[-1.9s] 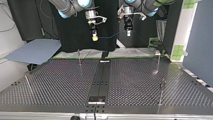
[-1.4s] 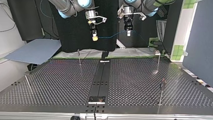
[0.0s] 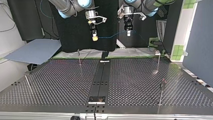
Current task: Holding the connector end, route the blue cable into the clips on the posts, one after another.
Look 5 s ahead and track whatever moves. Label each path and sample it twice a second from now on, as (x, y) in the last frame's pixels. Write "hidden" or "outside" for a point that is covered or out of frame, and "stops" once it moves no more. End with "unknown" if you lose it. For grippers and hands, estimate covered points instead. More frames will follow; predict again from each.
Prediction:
blue cable: (128, 34) (128, 34) (128, 34) (128, 34) (128, 34) (128, 34) (128, 33) (128, 33) (129, 33) (131, 36) (132, 39)
robot's left gripper: (128, 35) (128, 35) (128, 35) (128, 35) (128, 35) (128, 35) (128, 35) (129, 34) (127, 32) (131, 34) (135, 40)
robot's right gripper: (95, 38) (95, 38) (95, 38) (95, 38) (95, 38) (96, 35) (96, 35) (96, 35) (97, 33) (100, 40) (100, 50)

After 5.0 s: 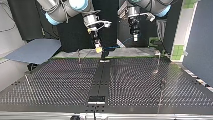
blue cable: (132, 39) (135, 44) (139, 50) (142, 57) (151, 63) (154, 67) (154, 70) (155, 72) (155, 73) (155, 76) (154, 78)
robot's left gripper: (135, 40) (141, 47) (146, 53) (156, 61) (172, 72) (174, 76) (174, 80) (175, 81) (177, 87) (176, 90) (176, 92)
robot's right gripper: (100, 50) (102, 51) (106, 56) (110, 61) (117, 64) (120, 67) (118, 71) (120, 71) (119, 72) (116, 74) (115, 77)

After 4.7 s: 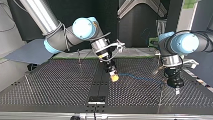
blue cable: (155, 77) (154, 78) (152, 79) (152, 78) (152, 77) (151, 76) stops
robot's left gripper: (177, 92) (177, 92) (174, 92) (173, 91) (177, 89) (173, 82) (171, 71) (167, 68) (166, 70) (164, 73) (165, 73)
robot's right gripper: (115, 76) (113, 79) (109, 81) stops

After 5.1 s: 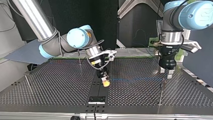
robot's left gripper: (166, 73) (165, 73) (164, 73) (164, 73) (158, 72) (150, 79) (150, 80) (147, 85) stops

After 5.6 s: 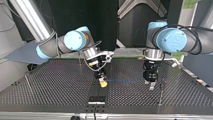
blue cable: (150, 76) (150, 76) (150, 76) (150, 75) (149, 74) (148, 73) (147, 73) (146, 72) (144, 71) (143, 69) (142, 68)
robot's left gripper: (149, 85) (148, 84) (147, 84) (143, 81) (135, 76) (129, 70) (123, 65) (117, 60) (112, 55) (110, 49) (108, 45)
robot's right gripper: (105, 82) (105, 82) (105, 81) (104, 80) (103, 74) (101, 65) (98, 62) (95, 59) (93, 55) (92, 51) (89, 48)

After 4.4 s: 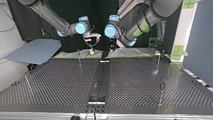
blue cable: (143, 70) (142, 68) (141, 67) (139, 66) (137, 67) (134, 67) (133, 65) (130, 67) (129, 65) (127, 66) (126, 66)
robot's left gripper: (111, 51) (109, 46) (107, 43) (104, 42) (103, 39) (98, 40) (95, 38) (91, 42) (90, 42) (88, 42) (87, 43)
robot's right gripper: (93, 51) (90, 49) (88, 45) (85, 41) (81, 39) (79, 39) (75, 41) (71, 41) (67, 41) (68, 41) (69, 44)

